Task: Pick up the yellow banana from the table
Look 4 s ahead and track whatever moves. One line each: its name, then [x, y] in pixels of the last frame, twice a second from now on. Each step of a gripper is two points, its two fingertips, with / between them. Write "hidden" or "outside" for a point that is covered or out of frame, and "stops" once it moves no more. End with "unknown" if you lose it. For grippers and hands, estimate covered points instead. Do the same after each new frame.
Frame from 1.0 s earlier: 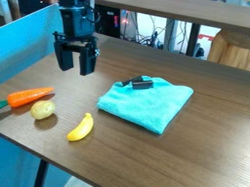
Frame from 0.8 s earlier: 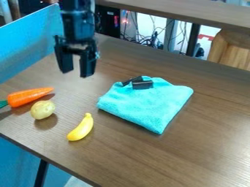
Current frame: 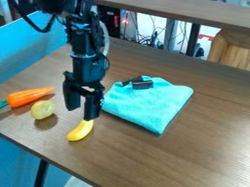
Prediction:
yellow banana: [82, 128] [82, 128] [81, 128] [80, 124] [75, 82] [80, 74] [83, 76] [86, 80] [87, 82]
black robot gripper: [73, 109]/[91, 119] [71, 118]/[90, 129] [73, 127]/[88, 138] [75, 126]/[87, 132] [73, 85]/[83, 89] [77, 77]/[88, 80] [79, 78]/[92, 82] [80, 83]/[95, 87] [80, 85]/[98, 91]

